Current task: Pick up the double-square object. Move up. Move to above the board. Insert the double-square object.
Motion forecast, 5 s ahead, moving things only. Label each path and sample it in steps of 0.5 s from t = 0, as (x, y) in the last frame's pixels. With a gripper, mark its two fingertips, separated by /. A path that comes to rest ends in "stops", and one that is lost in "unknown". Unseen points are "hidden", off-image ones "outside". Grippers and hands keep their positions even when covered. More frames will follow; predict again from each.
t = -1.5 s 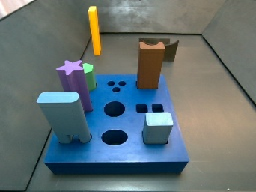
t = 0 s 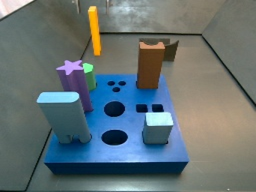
yellow double-square object: (95, 31) (94, 31) (94, 31) (93, 31) (92, 25) (96, 9) (102, 0) hidden hidden hidden (127, 1)
gripper: (107, 14)/(82, 13) (108, 24)/(83, 23) (100, 24)/(89, 23) (99, 23)/(88, 23) (99, 17)/(88, 17) outside outside outside outside outside outside

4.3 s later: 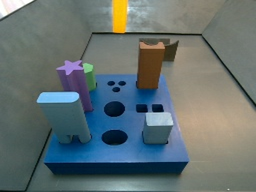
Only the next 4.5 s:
yellow double-square object: hidden hidden (134, 8) (145, 23) (149, 34) (159, 48) (164, 62) (159, 72) (156, 83) (152, 96)
gripper: outside outside outside outside (156, 9)/(143, 5) (164, 38)/(157, 30) (175, 58)/(167, 47) (161, 67)/(156, 55) (158, 77)/(154, 65) (154, 96)/(151, 83)

